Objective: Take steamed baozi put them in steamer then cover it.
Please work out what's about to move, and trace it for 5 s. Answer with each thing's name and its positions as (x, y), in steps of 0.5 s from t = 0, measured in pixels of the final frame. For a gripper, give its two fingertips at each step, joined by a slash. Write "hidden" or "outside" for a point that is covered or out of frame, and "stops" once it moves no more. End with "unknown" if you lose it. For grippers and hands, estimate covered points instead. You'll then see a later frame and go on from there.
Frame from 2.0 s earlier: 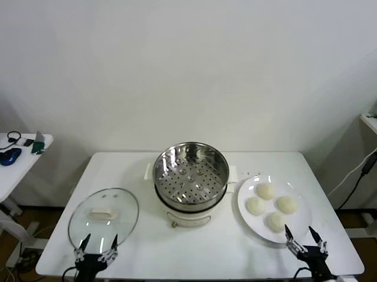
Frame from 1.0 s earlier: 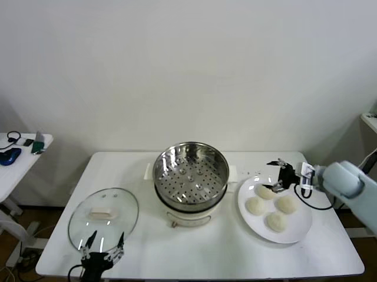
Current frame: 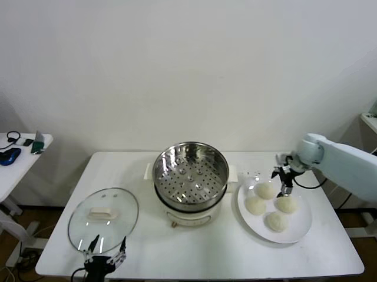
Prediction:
white baozi: (266, 191) (266, 191) (264, 185) (249, 163) (213, 149) (199, 160) (192, 164) stops
robot's right gripper: (272, 180)/(276, 199) (268, 183)/(272, 200) (266, 181)/(270, 195) (235, 142)/(246, 155) (198, 152)/(214, 157) (190, 160)/(205, 163) (185, 159)/(206, 162) (230, 136)/(248, 151) (269, 176)/(276, 198) (265, 192)/(269, 213) (259, 196)/(262, 215)

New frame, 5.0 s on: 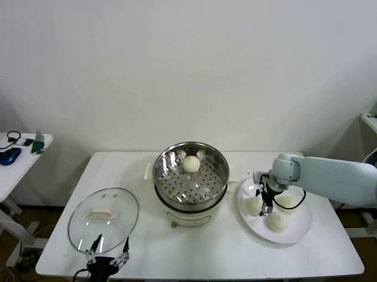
white baozi: (256, 206) (255, 197) (248, 170) (204, 163) (182, 164) (175, 172) (171, 177) stops
robot's right gripper: (259, 196)/(262, 215) (258, 193)/(260, 208) (248, 143)/(251, 159) (193, 147)/(197, 165) (175, 166)/(178, 182) (173, 166)/(177, 185) (198, 152)/(204, 172) (270, 176)/(278, 198) (281, 204)/(288, 227) (278, 208)/(285, 231) (277, 210)/(283, 228)

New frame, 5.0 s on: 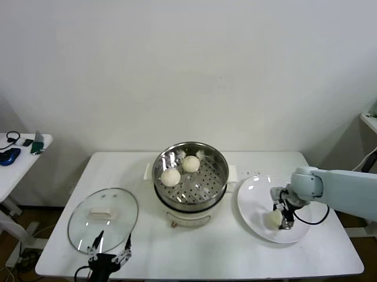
white baozi: (275, 219) (274, 210) (254, 157) (212, 176) (192, 190) (188, 194) stops
white baozi: hidden (287, 204) (287, 204) (287, 204) (287, 204) (287, 204) (287, 204) (287, 204) (287, 204) (287, 204) (276, 191)
robot's left gripper: (105, 229)/(132, 231) (106, 228)/(132, 231) (106, 227)/(133, 230) (101, 226)/(128, 229) (99, 227)/(127, 229) (99, 227)/(127, 229) (100, 226)/(128, 229) (101, 225)/(129, 228) (99, 230)/(127, 232) stops
robot's right gripper: (277, 210)/(283, 228) (274, 197)/(281, 214) (241, 148)/(254, 163) (193, 172)/(212, 180) (184, 191)/(203, 194) (180, 191)/(203, 194) (201, 161)/(222, 171) (273, 157)/(285, 178) (290, 186)/(298, 208) (290, 193)/(297, 213) (288, 196)/(293, 213)

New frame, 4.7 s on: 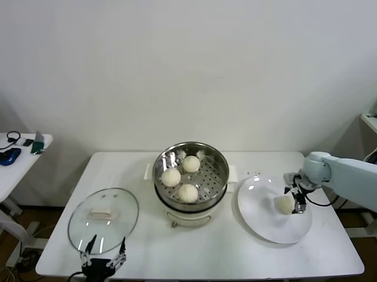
white baozi: (287, 204) (269, 182) (252, 159) (231, 158) (208, 171) (207, 176) stops
robot's left gripper: (98, 233)/(126, 234) (99, 232)/(127, 234) (104, 229)/(131, 232) (102, 228)/(129, 231) (100, 229)/(128, 231) (100, 229)/(128, 231) (102, 230)/(129, 231) (102, 226)/(129, 228) (97, 214)/(124, 214) (92, 204)/(119, 205) (72, 201)/(102, 205)
robot's right gripper: (289, 194)/(296, 214) (287, 194)/(292, 210) (262, 152)/(268, 169) (219, 150)/(225, 168) (209, 164)/(216, 181) (208, 165)/(215, 184) (204, 148)/(208, 169) (217, 112)/(207, 131) (255, 118)/(238, 132) (287, 160)/(266, 168) (299, 202)/(276, 206)

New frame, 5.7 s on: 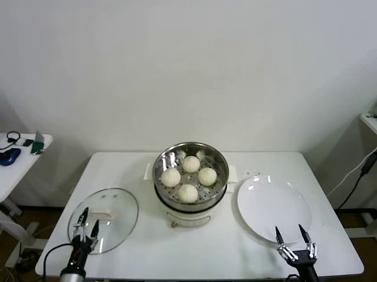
glass lid with white handle: (103, 220) (103, 220) (103, 220) (103, 219) (102, 218) (94, 193) (115, 171) (163, 170) (189, 169) (196, 170) (192, 172)
robot's left gripper: (90, 206)/(101, 218) (94, 202)/(102, 215) (93, 196)/(101, 208) (99, 203)/(101, 207) (99, 204)/(100, 205) (88, 177)/(89, 178) (101, 147)/(102, 149) (154, 147)/(155, 149) (188, 146)/(188, 148) (192, 148)/(192, 149) (187, 151)/(187, 152)
robot's right gripper: (296, 226)/(273, 228) (295, 233)/(271, 235) (295, 234)/(272, 235) (296, 234)/(272, 235) (296, 234)/(272, 235) (300, 232)/(275, 233) (299, 228)/(274, 229) (300, 226)/(275, 228) (301, 228)/(276, 230) stops

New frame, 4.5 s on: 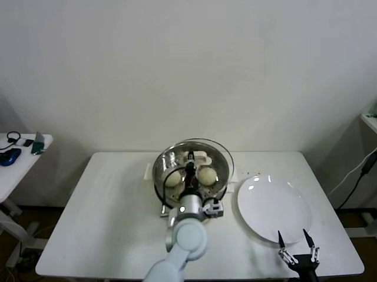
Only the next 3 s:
robot's left gripper: (192, 148)/(192, 149) (187, 151)/(187, 152) (187, 153)/(188, 154) (185, 153)/(185, 156) (184, 148)/(189, 161) (163, 146)/(183, 162) (109, 171)/(136, 177)
robot's right gripper: (301, 230)/(276, 232) (302, 230)/(276, 232) (302, 230)/(277, 232) (302, 230)/(276, 232) (299, 229)/(274, 231) (300, 227)/(275, 228) (297, 224)/(272, 225)

